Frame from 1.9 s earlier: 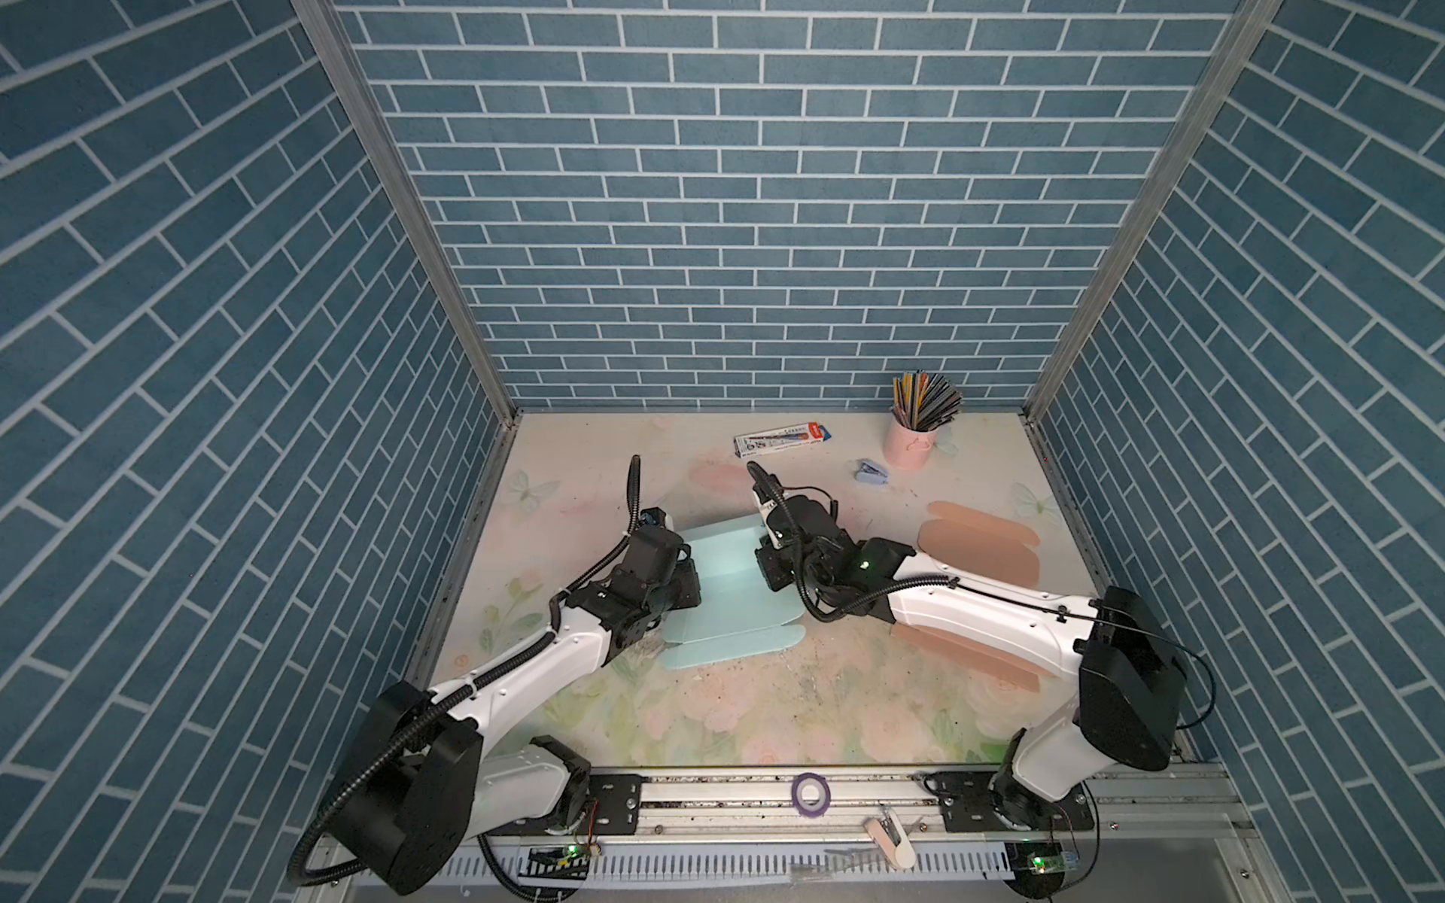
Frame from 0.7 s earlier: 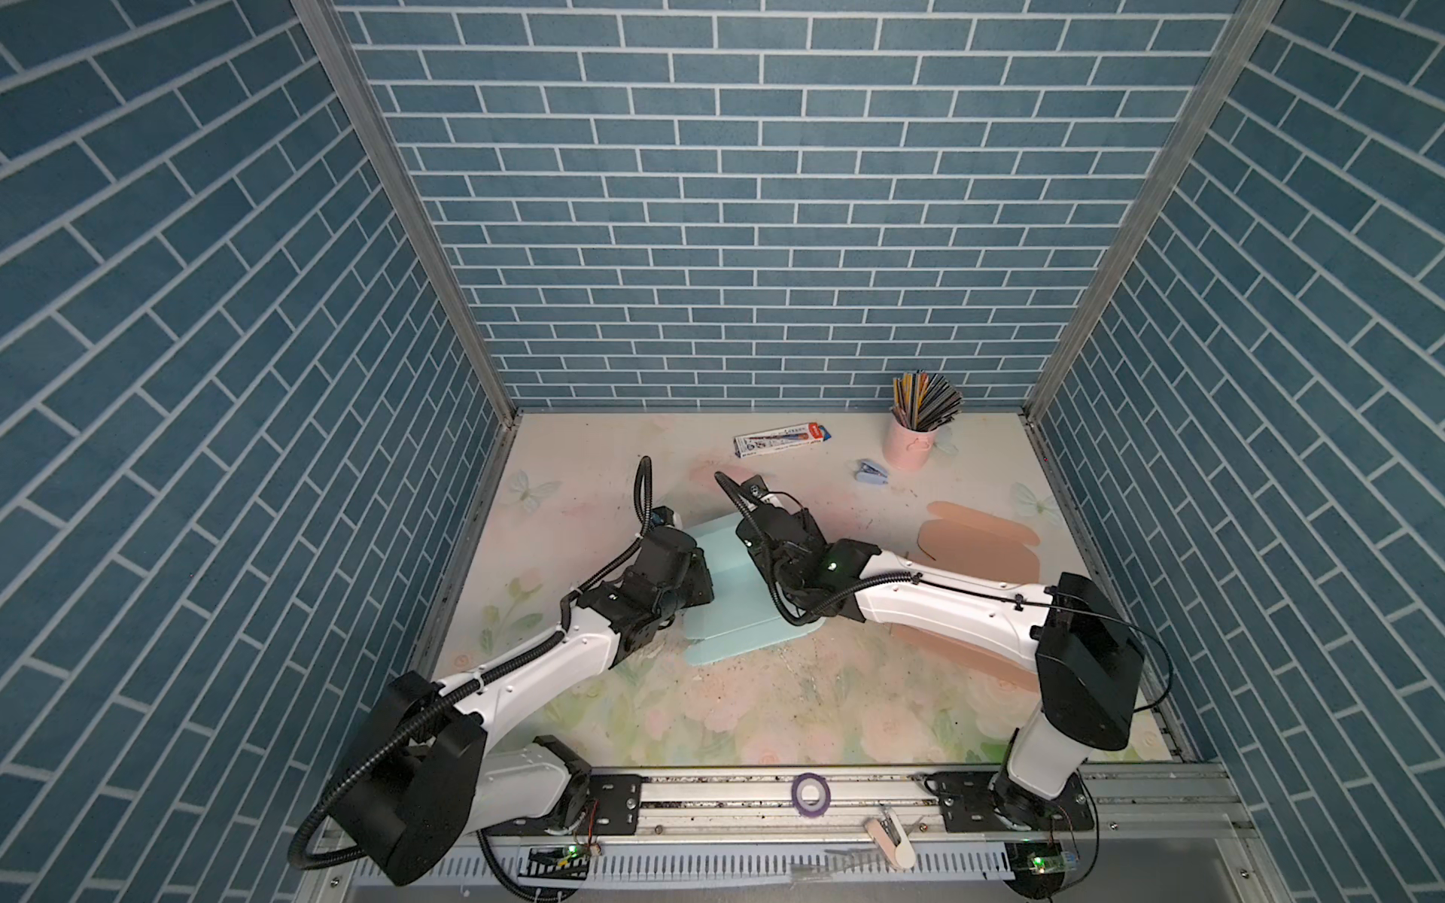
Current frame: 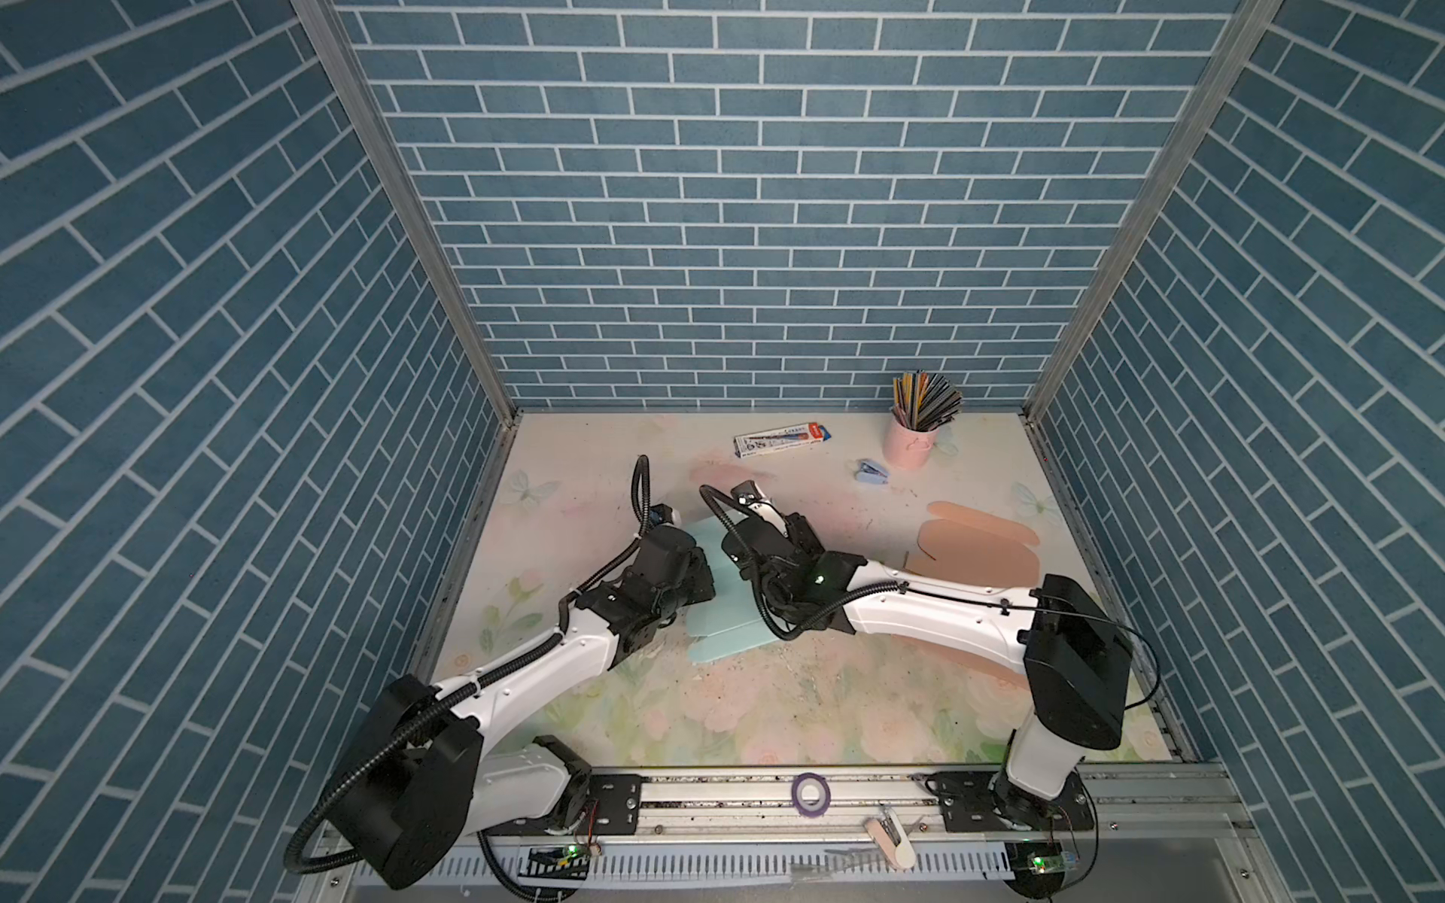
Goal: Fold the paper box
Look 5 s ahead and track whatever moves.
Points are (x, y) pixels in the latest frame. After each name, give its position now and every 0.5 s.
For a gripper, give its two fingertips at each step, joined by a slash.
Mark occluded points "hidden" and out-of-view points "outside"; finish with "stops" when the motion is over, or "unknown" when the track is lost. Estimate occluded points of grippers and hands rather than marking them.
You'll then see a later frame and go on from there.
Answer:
light blue paper box: (741, 585) (739, 583) (738, 583) (746, 596) (755, 622) (759, 629) (761, 632) (761, 634) (763, 634) (763, 628) (777, 604)
robot's left gripper: (702, 567)/(705, 566) (702, 564)/(705, 563) (704, 551)/(707, 550) (715, 549)/(718, 549) (733, 567)/(736, 568) (737, 579)/(740, 581) (736, 578)/(740, 580) (722, 584)/(739, 592) (701, 609)/(724, 618) (689, 598)/(717, 606) (686, 590)/(721, 599)
robot's right gripper: (778, 519)/(784, 516) (772, 521)/(783, 515) (772, 540)/(798, 524) (774, 506)/(795, 497) (758, 547)/(776, 541) (755, 563)/(770, 559) (750, 564)/(764, 560) (755, 565)/(782, 552) (752, 591)/(784, 562) (770, 584)/(798, 561) (795, 572)/(817, 561)

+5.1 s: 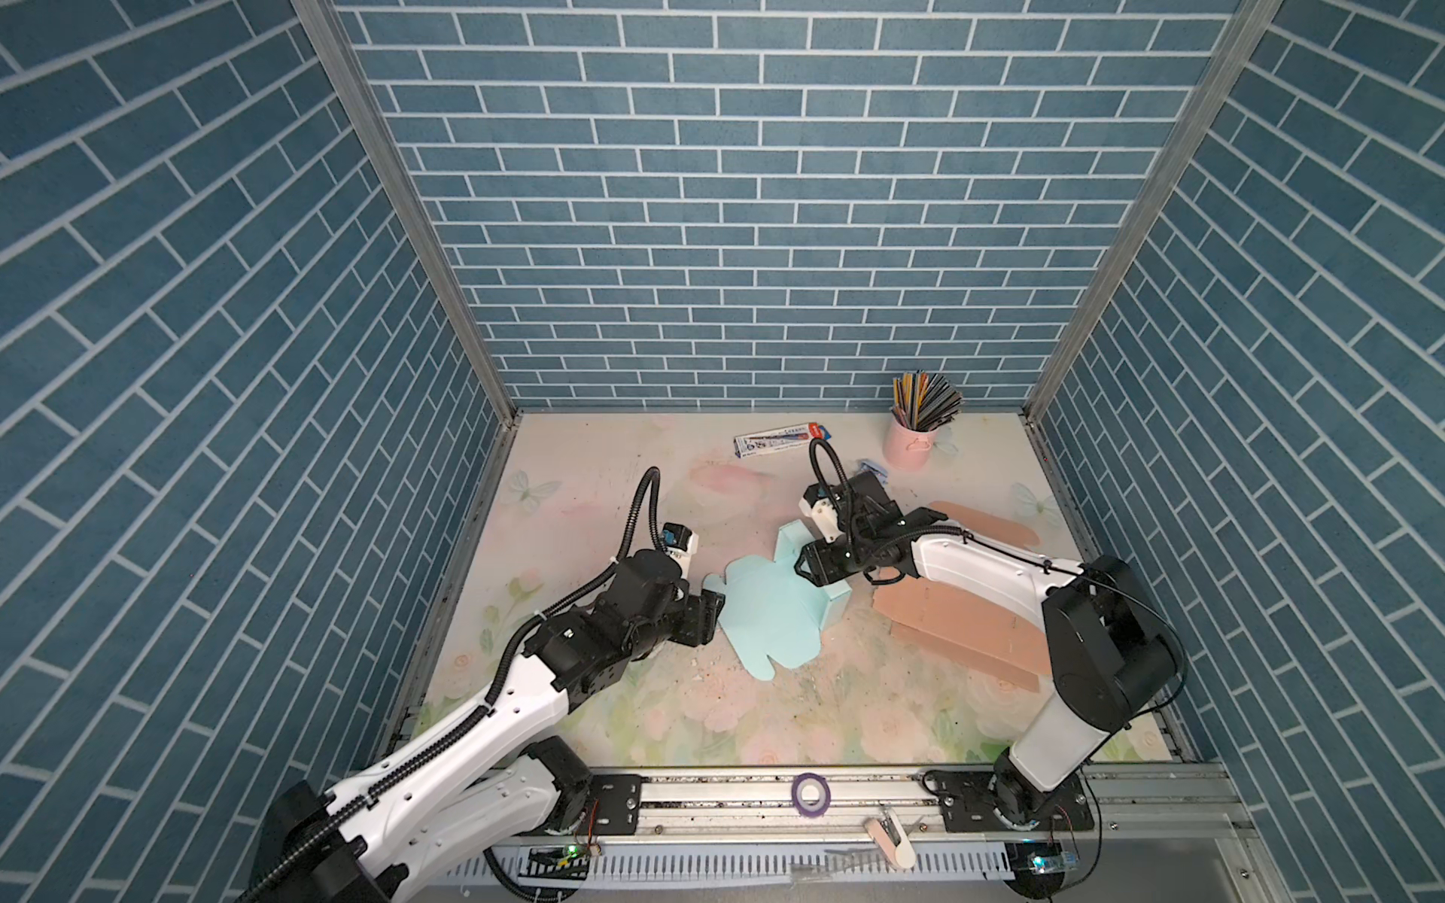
light blue paper box: (779, 600) (802, 580) (804, 582) (804, 580) (798, 577) (775, 571) (779, 635) (780, 637) (783, 639) (776, 635) (768, 627)
robot's left gripper: (685, 591)/(724, 600) (703, 598)/(752, 603) (737, 593)/(771, 590) (754, 593)/(769, 589) (750, 582)/(752, 581) (744, 549)/(746, 549) (751, 557)/(755, 561) (720, 589)/(758, 621) (708, 604)/(755, 632) (698, 597)/(744, 621) (696, 573)/(740, 591)
robot's right gripper: (798, 569)/(820, 560) (827, 552)/(847, 553) (828, 558)/(847, 559) (830, 564)/(850, 565) (835, 563)/(862, 560) (842, 559)/(865, 539) (824, 541)/(838, 505) (821, 569)/(830, 533) (800, 582)/(806, 548) (783, 594)/(788, 560) (791, 594)/(796, 571)

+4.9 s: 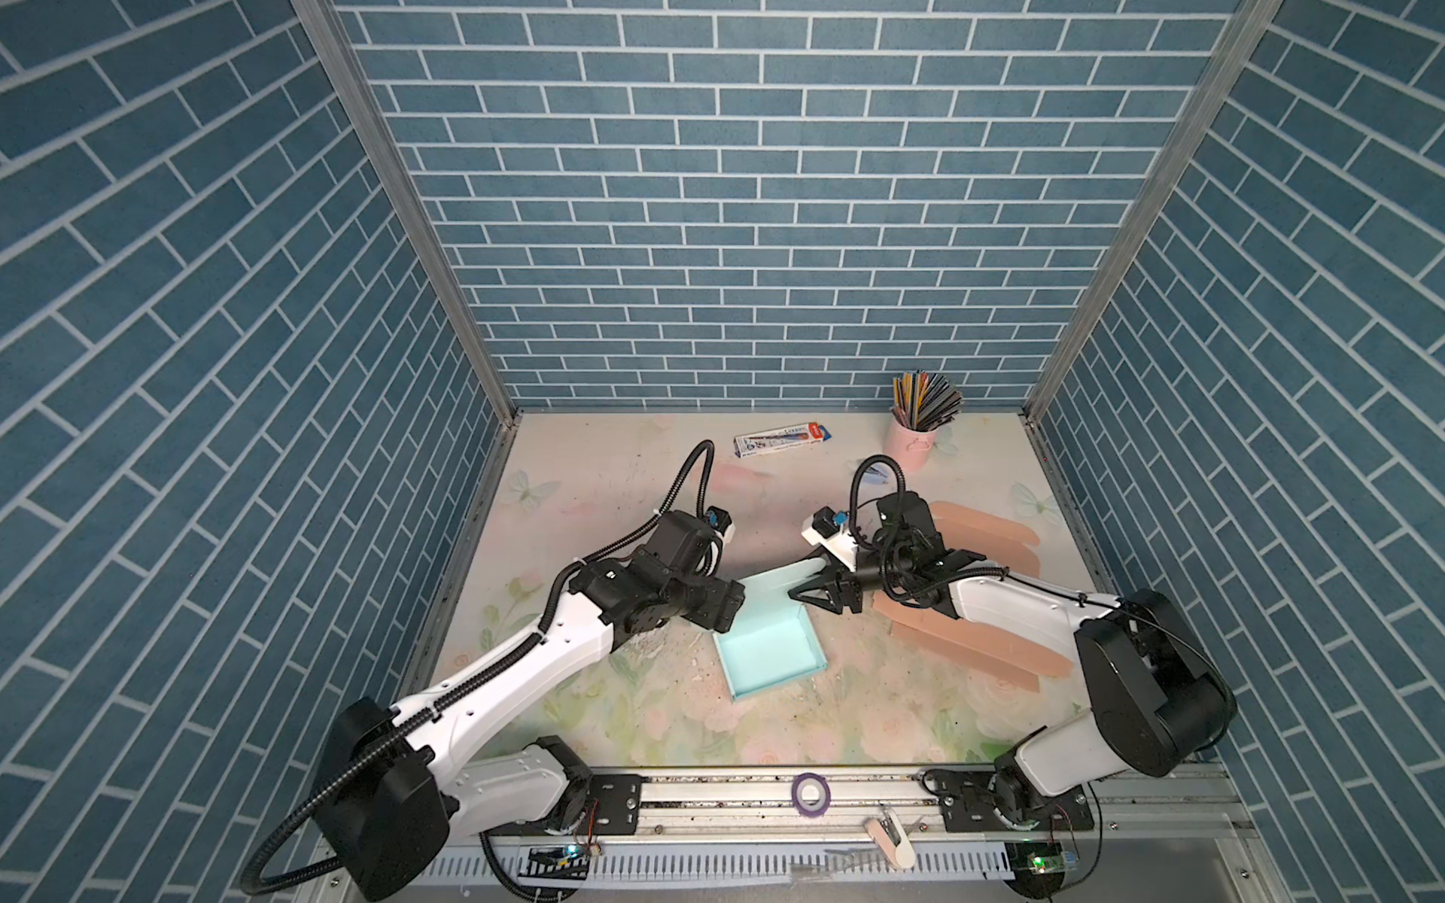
light blue paper box: (770, 630) (761, 616) (764, 611) (767, 598) (769, 590) (768, 587) (768, 587) (769, 585) (771, 583) (774, 575) (773, 566)
robot's left gripper: (697, 579)/(741, 599) (699, 560)/(741, 577) (708, 554)/(749, 572) (718, 548)/(755, 563) (724, 539)/(761, 552) (697, 547)/(744, 559) (704, 553)/(744, 564) (706, 558)/(733, 564) (707, 569)/(720, 572) (716, 569)/(722, 570) (721, 558)/(724, 558)
robot's right gripper: (790, 593)/(794, 569) (796, 588)/(801, 570) (807, 576)/(813, 562) (813, 569)/(818, 556) (816, 567)/(825, 549) (817, 562)/(825, 548) (817, 561)/(823, 551) (817, 561)/(821, 553) (816, 561)/(820, 554) (817, 552)/(819, 549) (811, 547)/(817, 541)

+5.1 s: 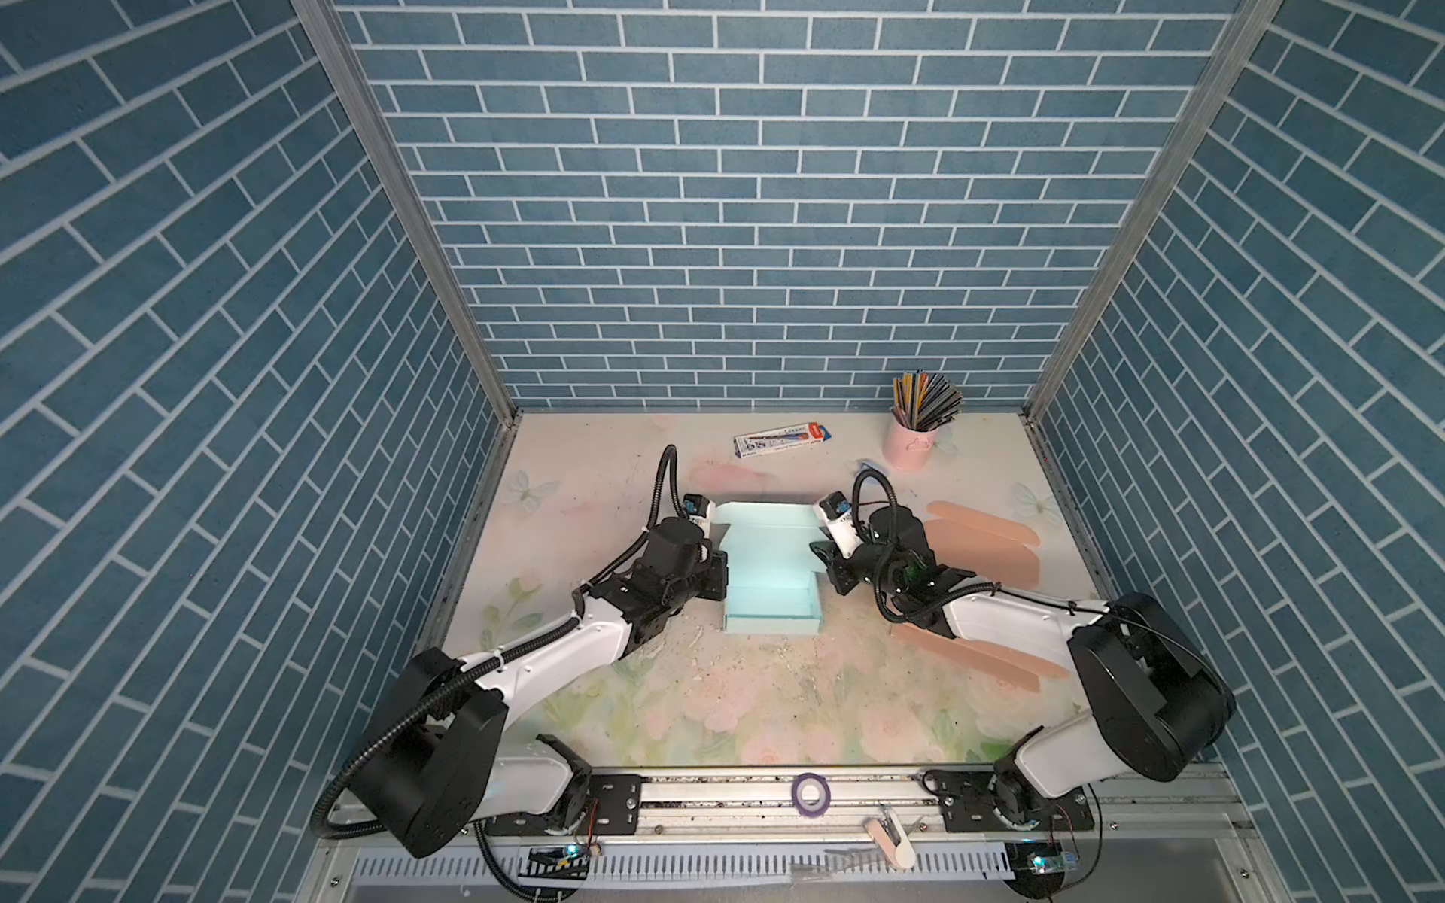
light blue paper box: (772, 564) (779, 560) (781, 555) (771, 547) (772, 544) (774, 542) (777, 540) (784, 538) (794, 537) (797, 541) (799, 548)
robot's left gripper: (721, 556)/(724, 557) (725, 551)/(727, 551) (726, 553)/(728, 554) (722, 544)/(724, 544) (721, 540)/(723, 540) (722, 543)/(724, 543) (724, 542)/(725, 542) (728, 543)/(730, 543) (746, 549)/(749, 550) (750, 552)/(753, 553) (748, 564)/(750, 565)
robot's right gripper: (813, 545)/(820, 540) (825, 540)/(830, 538) (820, 532)/(823, 530) (806, 528)/(813, 524) (791, 518)/(809, 511) (801, 523)/(812, 519) (816, 540)/(833, 536) (816, 531)/(838, 524) (821, 528)/(842, 512) (839, 525)/(861, 508) (825, 513)/(841, 494)

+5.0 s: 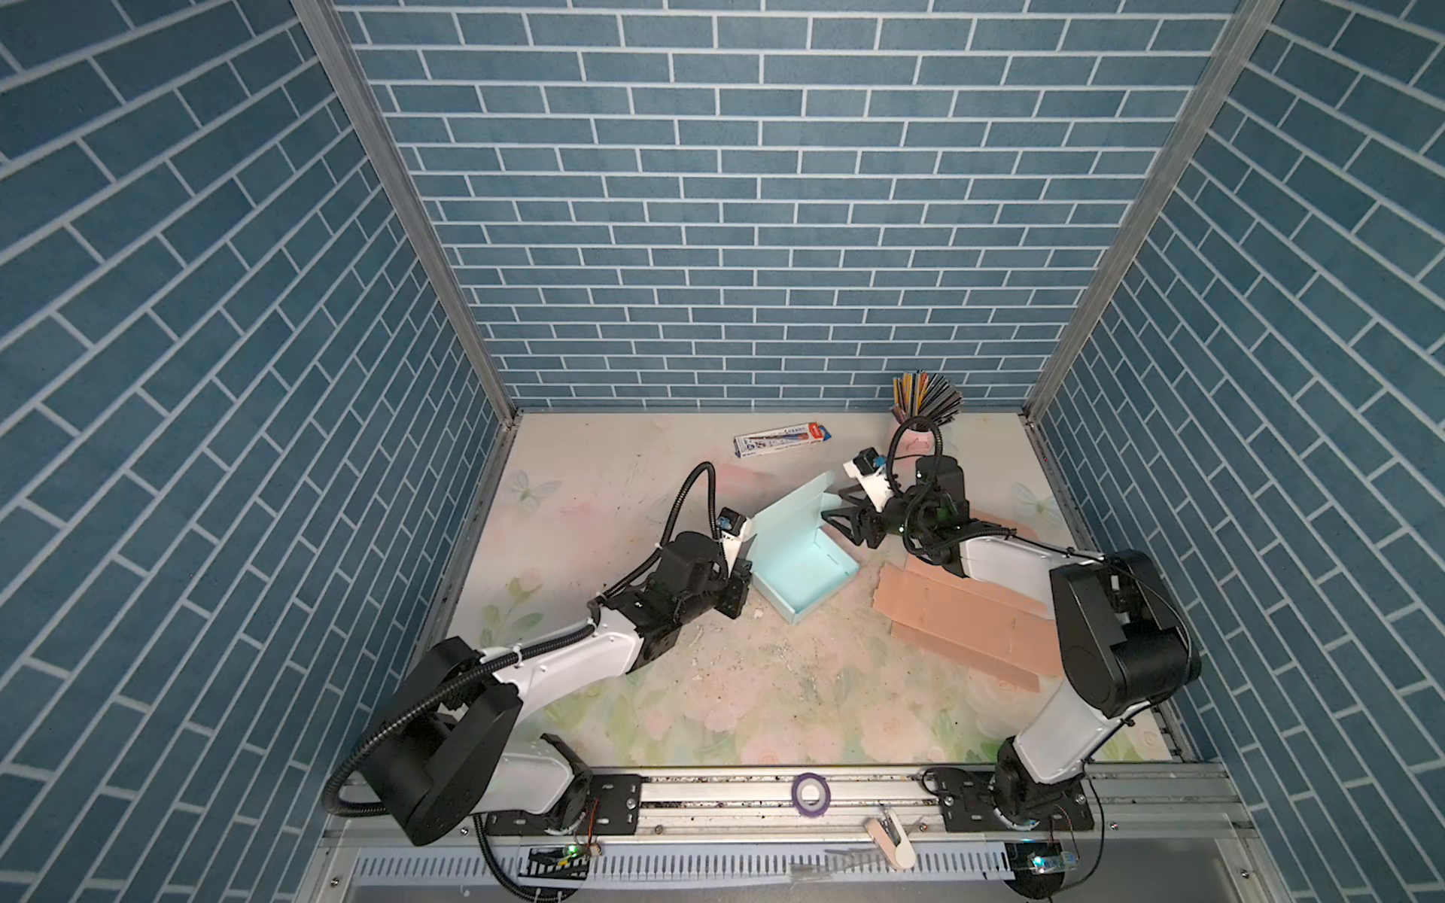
light blue paper box: (799, 549) (794, 549) (785, 550) (772, 551) (759, 553) (756, 555) (763, 558) (763, 557) (763, 556) (761, 549) (757, 537)
robot's left gripper: (748, 564)/(750, 565) (743, 563)/(745, 564) (737, 561)/(740, 562) (724, 556)/(731, 559) (713, 553)/(719, 555) (708, 548)/(709, 548) stops
robot's right gripper: (824, 513)/(840, 494) (817, 513)/(830, 495) (815, 514)/(819, 508) (805, 523)/(806, 522) (798, 532)/(800, 530) (793, 538)/(802, 529) (801, 540)/(815, 530) (804, 538)/(816, 530) (814, 544)/(817, 542) (793, 518)/(796, 516) (783, 515)/(791, 512)

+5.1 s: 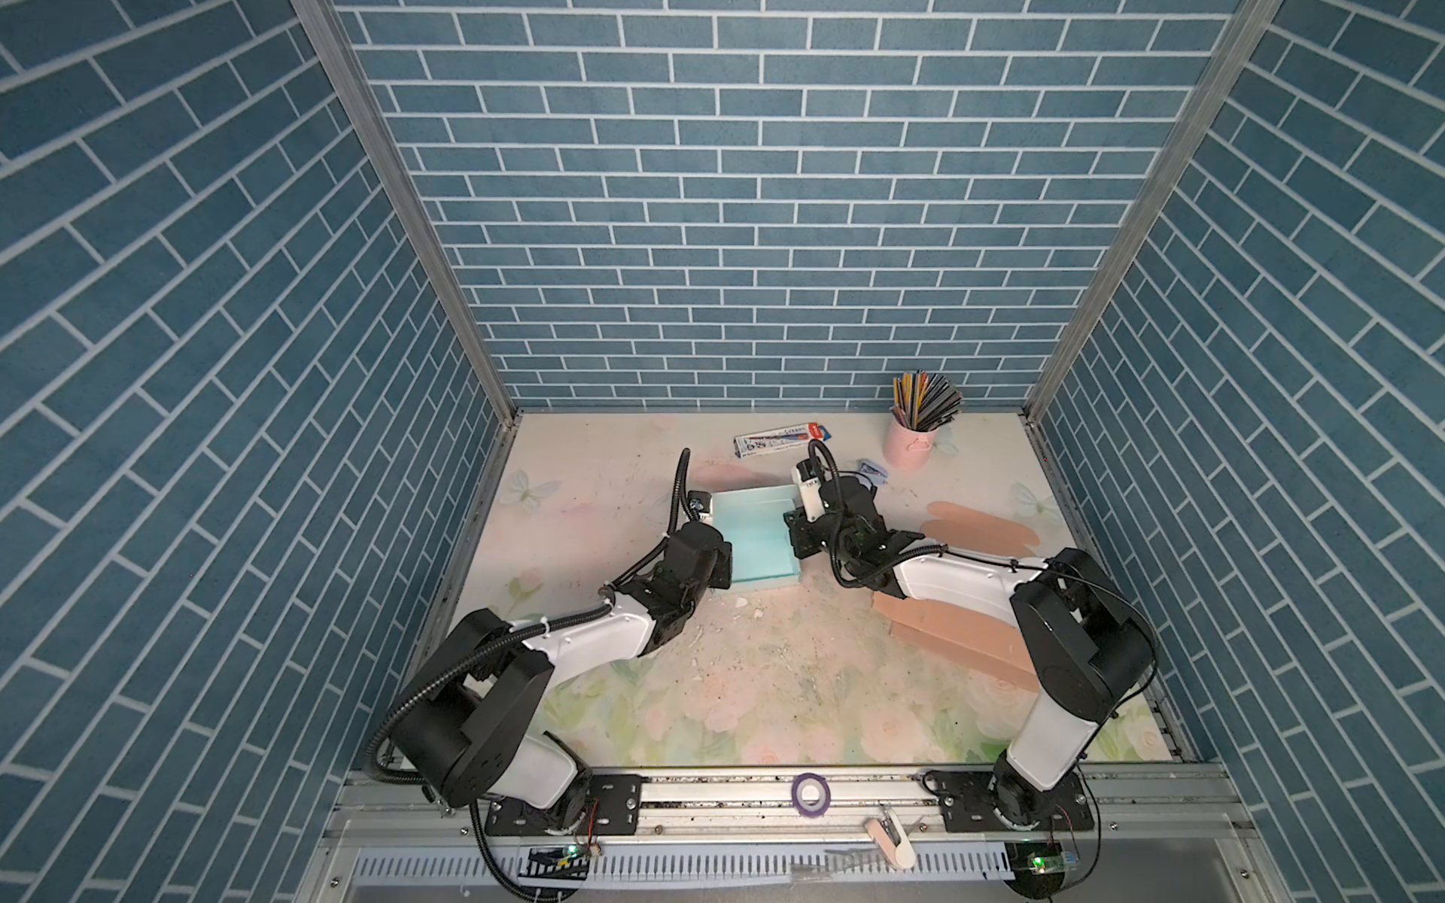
light blue paper box: (756, 535) (747, 526) (738, 517) (731, 528) (729, 524) (729, 526) (731, 524) (735, 526) (741, 527) (751, 532) (759, 537)
robot's left gripper: (715, 540)/(716, 540) (714, 542)/(715, 542) (727, 550)/(728, 550) (689, 534)/(711, 536) (656, 529)/(698, 532) (669, 501)/(703, 506) (674, 489)/(702, 495) (686, 500)/(694, 502) (696, 513)/(698, 513) (706, 523)/(708, 524) (716, 525)/(717, 525)

